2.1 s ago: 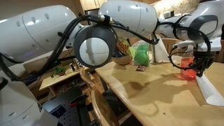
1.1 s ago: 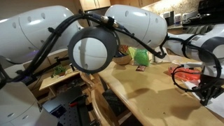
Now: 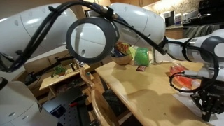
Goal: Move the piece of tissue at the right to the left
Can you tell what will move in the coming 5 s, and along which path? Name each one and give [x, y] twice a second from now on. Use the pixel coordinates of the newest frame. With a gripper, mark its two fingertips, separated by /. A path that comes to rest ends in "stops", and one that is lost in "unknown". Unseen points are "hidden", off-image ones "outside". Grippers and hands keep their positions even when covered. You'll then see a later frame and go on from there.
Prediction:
white paper tissue: [203, 110] [203, 106] [203, 103] [203, 101] [214, 102] [218, 95] [213, 77] [212, 77] [211, 76] [204, 84] [197, 92]
spray bottle with red liquid: [184, 78] [185, 80] [185, 81] [185, 83] [191, 82] [195, 81] [196, 80] [196, 80] [196, 80] [198, 80] [200, 80]
gripper: [206, 120]/[206, 120] outside outside [212, 106]/[212, 106] outside outside outside outside outside [205, 80]/[205, 80] [190, 91]/[191, 91]

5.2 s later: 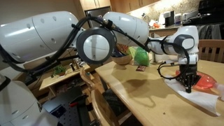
white paper tissue: [194, 96] [193, 97] [193, 98] [194, 100] [199, 101] [204, 103] [207, 104] [201, 107] [194, 104] [196, 88] [191, 83]
gripper: [189, 92]/[189, 92] [189, 93]/[190, 93] [190, 95]/[190, 95] [191, 97]/[191, 97] [191, 96]/[191, 96] [195, 97]/[196, 97] [221, 95]/[222, 95] [202, 107]/[202, 107] [196, 101]/[196, 101] [195, 75]/[195, 75] [188, 73]/[188, 73]

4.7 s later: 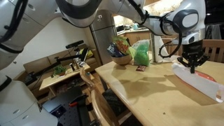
white paper tissue: [198, 82] [187, 84] [182, 88] [188, 98] [193, 109] [193, 117] [192, 119] hidden hidden hidden hidden
gripper: [193, 73]/[193, 73] [183, 73]/[184, 73] [176, 81]/[176, 81] [181, 92]/[181, 92] [190, 103]/[190, 103] [191, 112]/[191, 112] [193, 117]/[193, 117] outside outside outside [187, 114]/[218, 123]

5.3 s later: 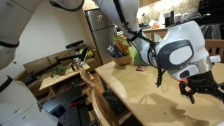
gripper: [195, 103]/outside [203, 92]/outside [208, 95]/outside [216, 95]/outside [215, 95]/outside [223, 99]/outside [222, 92]/outside [221, 88]/outside [221, 89]/outside outside outside

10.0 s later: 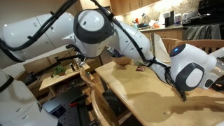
gripper: outside outside outside [223, 70]/[223, 70] outside outside [217, 76]/[217, 76] outside outside outside outside

